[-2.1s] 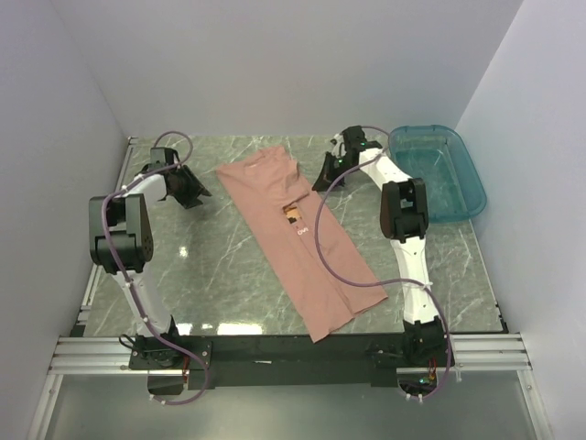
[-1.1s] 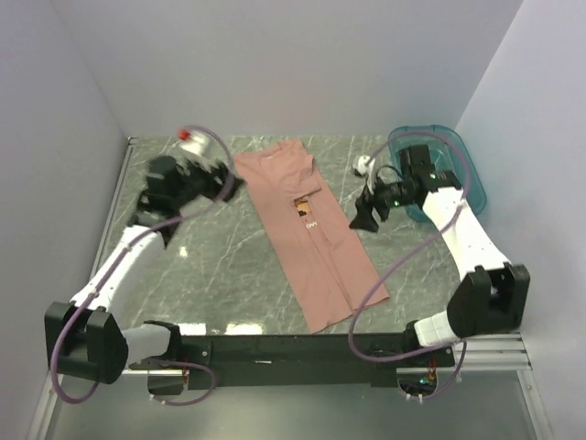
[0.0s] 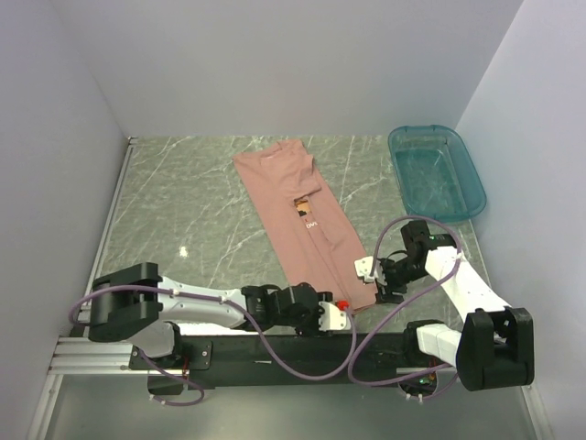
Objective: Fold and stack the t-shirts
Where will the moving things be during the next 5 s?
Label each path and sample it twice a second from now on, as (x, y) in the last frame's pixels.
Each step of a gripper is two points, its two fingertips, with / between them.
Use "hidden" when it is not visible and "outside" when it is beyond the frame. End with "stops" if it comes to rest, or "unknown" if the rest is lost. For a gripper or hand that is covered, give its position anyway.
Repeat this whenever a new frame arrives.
pink t-shirt: (309, 234) (309, 234) (309, 234) (309, 234) (308, 235) (306, 233) (300, 219) (297, 210) (295, 203) stops
robot's left gripper: (325, 308)/(325, 327) (326, 315)/(326, 328) (320, 312)/(322, 333) (321, 319)/(324, 336) (325, 329)/(325, 331) (313, 316)/(313, 316) (298, 273)/(298, 273) (278, 225)/(278, 225) (275, 211)/(275, 211) (258, 199)/(275, 207) (273, 204)/(287, 223)
robot's right gripper: (375, 302)/(370, 281) (377, 299)/(371, 279) (381, 300)/(374, 281) (383, 301)/(375, 283) (380, 296)/(378, 292) (374, 288)/(374, 288) (355, 246)/(355, 246) (332, 202)/(332, 202) (325, 192)/(325, 192) (319, 186)/(325, 179) (349, 220)/(350, 201)

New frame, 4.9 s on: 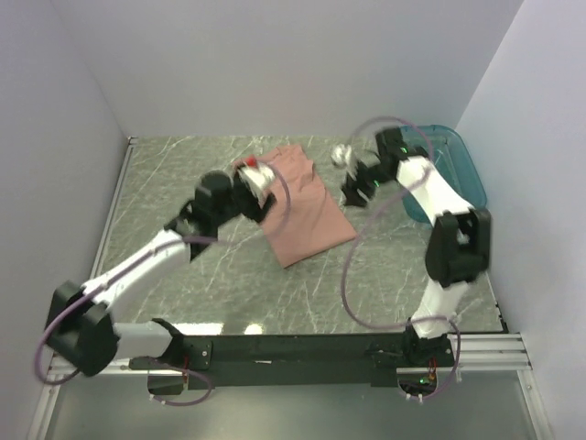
pink t-shirt: (295, 203) (295, 203) (294, 203) (292, 204) (293, 212) (305, 242) (303, 228) (296, 219) (294, 216) stops
robot's left gripper: (260, 185)/(277, 202) (284, 253)/(290, 273) (287, 254)/(289, 262) (287, 257)/(289, 262) (294, 271)/(295, 272) (307, 317)/(307, 317) (277, 235)/(278, 236) (256, 205)/(256, 205) (253, 201)/(255, 203) (223, 181)/(251, 185) (249, 244)/(266, 236)
robot's right gripper: (342, 206)/(345, 189) (350, 241)/(347, 222) (348, 241)/(344, 222) (342, 245)/(337, 231) (347, 249)/(347, 249) (366, 287)/(366, 287) (333, 207)/(333, 207) (309, 182)/(309, 182) (302, 179)/(306, 172) (316, 168)/(322, 163) (332, 219)/(332, 219)

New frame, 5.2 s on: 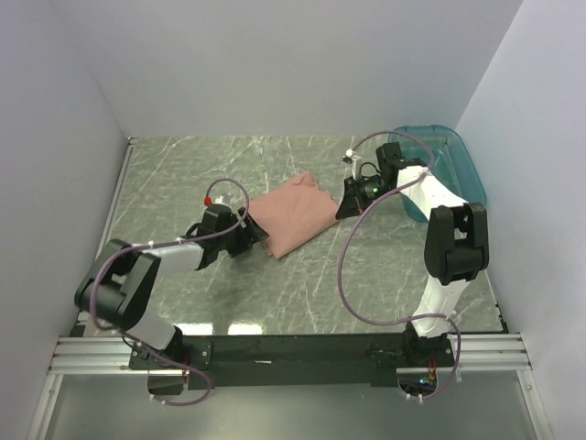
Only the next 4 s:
pink t-shirt: (293, 214) (260, 210) (226, 205) (193, 201) (178, 198) (168, 196) stops
robot's left gripper: (251, 245)/(267, 234) (261, 229)/(265, 225) (232, 218)/(232, 218) (160, 209)/(160, 209) (135, 198)/(137, 197) (128, 185)/(149, 168) (168, 191)/(196, 188) (184, 211)/(213, 216) (180, 213)/(210, 215)
robot's right gripper: (336, 217)/(336, 217) (340, 213)/(340, 213) (341, 212)/(341, 212) (342, 212)/(342, 212) (342, 213)/(342, 213) (349, 215)/(349, 215) (390, 200)/(416, 187) (419, 202)/(452, 208) (432, 203)/(466, 214)

